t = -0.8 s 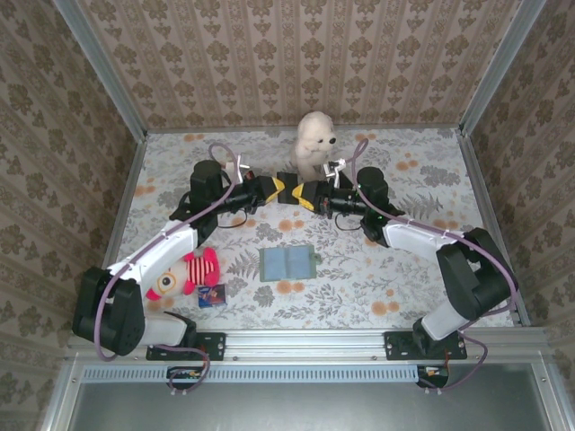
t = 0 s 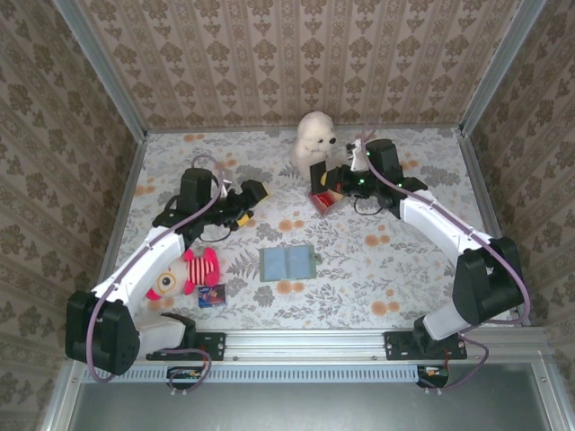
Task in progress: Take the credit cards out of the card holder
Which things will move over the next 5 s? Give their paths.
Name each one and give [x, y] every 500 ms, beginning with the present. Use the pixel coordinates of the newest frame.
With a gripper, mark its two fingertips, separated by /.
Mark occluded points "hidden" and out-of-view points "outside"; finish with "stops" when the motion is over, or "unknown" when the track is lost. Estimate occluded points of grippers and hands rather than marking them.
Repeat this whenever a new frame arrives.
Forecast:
black credit card: [318, 178] [345, 167] [342, 174] [342, 179] stops
robot's left gripper: [252, 213]/[268, 194] [243, 225]/[263, 207] [241, 227]/[261, 209] [241, 227]/[261, 209] [241, 230]/[261, 213] [251, 245]/[268, 236] [261, 262]/[270, 258] [262, 262]/[272, 259] [265, 263]/[269, 262] [279, 260]/[279, 260] [281, 257]/[286, 256]
robot's right gripper: [323, 181]/[323, 181] [348, 169]/[348, 169] [345, 173]/[345, 173] [344, 176]/[346, 176] [343, 176]/[350, 174] [329, 205]/[340, 203] [303, 244]/[313, 245] [300, 250]/[309, 251] stops

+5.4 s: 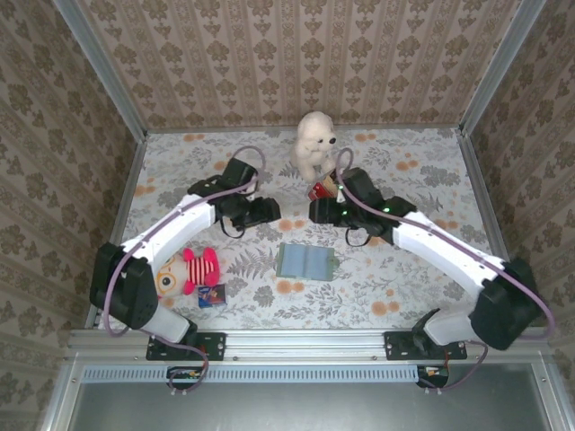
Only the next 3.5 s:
robot's left gripper: [256, 223]/[276, 217] [188, 206]/[221, 198] [164, 222]/[198, 216] [158, 222]/[190, 215] [163, 209]/[195, 206] [176, 207]/[207, 207] stops
robot's right gripper: [313, 211]/[333, 213] [384, 178]/[420, 186] [406, 202]/[440, 211] [397, 200]/[430, 206] [391, 193]/[424, 196] [391, 197]/[423, 200] stops

